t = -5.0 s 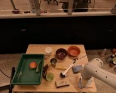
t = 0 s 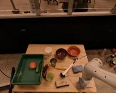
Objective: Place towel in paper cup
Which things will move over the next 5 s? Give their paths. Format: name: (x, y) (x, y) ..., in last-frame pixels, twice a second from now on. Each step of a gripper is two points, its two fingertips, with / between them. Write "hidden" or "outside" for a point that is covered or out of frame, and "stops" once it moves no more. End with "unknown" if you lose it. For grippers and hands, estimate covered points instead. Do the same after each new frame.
blue-grey towel: (83, 84) (81, 81) (79, 78) (77, 76) (75, 73) (73, 71) (71, 68) (69, 65) (67, 63) (65, 60) (63, 58)
robot gripper: (84, 85)/(84, 84) (81, 82)/(82, 81) (79, 79)/(80, 78) (77, 77)/(78, 75) (75, 74)/(76, 73) (73, 71)/(73, 70) (71, 68)/(71, 67) (69, 65)/(69, 64) (66, 63)/(67, 62) (64, 60)/(65, 59) (62, 57)/(63, 56)

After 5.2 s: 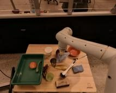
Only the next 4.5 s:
blue-grey towel: (62, 57) (62, 55) (61, 54) (60, 52) (59, 51) (59, 49) (58, 48) (57, 46) (56, 46) (54, 46)
robot gripper: (61, 56)/(62, 55) (60, 55)/(61, 54) (60, 53)/(60, 52) (59, 52)/(60, 51) (58, 50)/(59, 49) (57, 49)/(58, 48) (56, 47)/(57, 46) (56, 46)/(56, 45) (55, 46)/(55, 45) (53, 45)/(54, 45)

